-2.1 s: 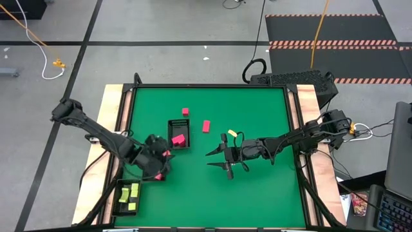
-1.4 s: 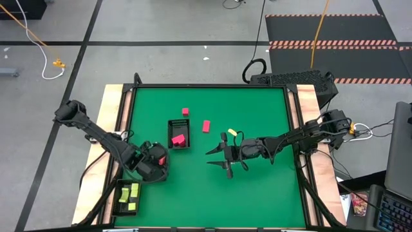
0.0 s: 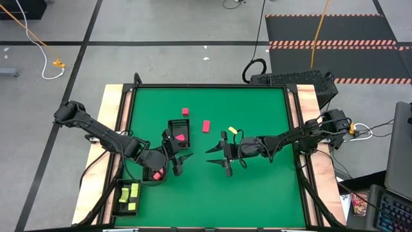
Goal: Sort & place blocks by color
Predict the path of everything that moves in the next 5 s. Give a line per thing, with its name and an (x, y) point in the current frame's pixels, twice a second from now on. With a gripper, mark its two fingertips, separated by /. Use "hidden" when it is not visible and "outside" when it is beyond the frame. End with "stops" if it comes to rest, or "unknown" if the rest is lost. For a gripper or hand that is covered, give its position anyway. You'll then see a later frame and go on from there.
robot's left gripper: (190, 143)/(193, 153) (190, 142)/(194, 152) (190, 142)/(194, 152) (188, 127)/(194, 135) (181, 118)/(187, 126) (176, 120)/(182, 128) stops
robot's right gripper: (206, 159)/(205, 152) (206, 159)/(205, 151) (206, 158)/(205, 151) (205, 142)/(207, 136) (198, 135)/(200, 130) (199, 137)/(203, 128) (202, 129)/(208, 120) (210, 132)/(215, 122) (224, 136)/(226, 125) (223, 135)/(230, 127) (226, 136)/(230, 130)

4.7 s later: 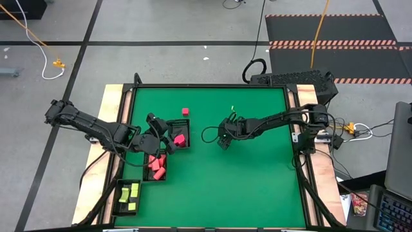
red rectangular block: hidden hidden (206, 142) (204, 153) (202, 161) (201, 164) (202, 162) (188, 149) (177, 130) stops
robot's left gripper: (176, 122)/(182, 130) (176, 121)/(182, 130) (179, 126)/(184, 136) (194, 146)/(195, 156) (201, 162)/(198, 171) (206, 162)/(203, 171) (206, 163)/(206, 164) (191, 148)/(191, 150) (176, 129)/(178, 132) (175, 124)/(181, 132) (181, 101)/(189, 107)
robot's right gripper: (221, 136)/(229, 128) (226, 137)/(228, 133) (202, 147)/(202, 142) (201, 163)/(200, 159) (201, 165)/(200, 160) (201, 168)/(199, 163) (201, 168)/(198, 162) (202, 169)/(198, 159) (201, 167)/(198, 157) (201, 167)/(198, 157) (209, 176)/(202, 167)

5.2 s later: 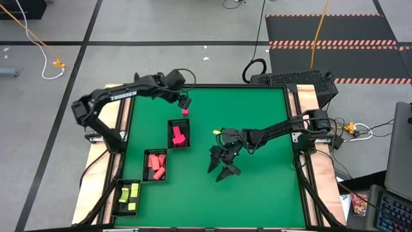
small red cube: (185, 111) (185, 111) (185, 111) (185, 111) (186, 112) (186, 112) (187, 112) (188, 111) (186, 116) (184, 126) (183, 129)
robot's left gripper: (177, 98)/(185, 103) (181, 102)/(187, 107) (178, 102)/(189, 106) (179, 105)/(190, 108) (179, 109)/(189, 112) (182, 110)/(189, 112) (184, 111)/(188, 112) (188, 108)/(192, 110) (185, 114)/(188, 118) (179, 122)/(183, 127) (178, 116)/(182, 124)

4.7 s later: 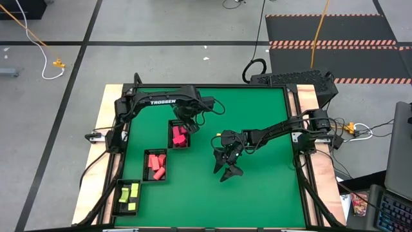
robot's left gripper: (179, 120)/(183, 126) (185, 111)/(189, 119) (190, 120)/(192, 127) (188, 130)/(188, 134) (185, 132)/(185, 136) (185, 132)/(186, 136) (185, 134)/(185, 138) (184, 135)/(184, 139) (176, 134)/(176, 137) (168, 136)/(168, 139) (165, 136)/(165, 140)
robot's right gripper: (220, 181)/(214, 174) (220, 181)/(213, 173) (214, 176)/(209, 166) (210, 171)/(205, 160) (208, 169)/(204, 158) (202, 156)/(200, 144) (210, 144)/(210, 135) (235, 141)/(235, 141) (248, 143)/(248, 143) (251, 143)/(251, 143) (252, 143)/(252, 143)

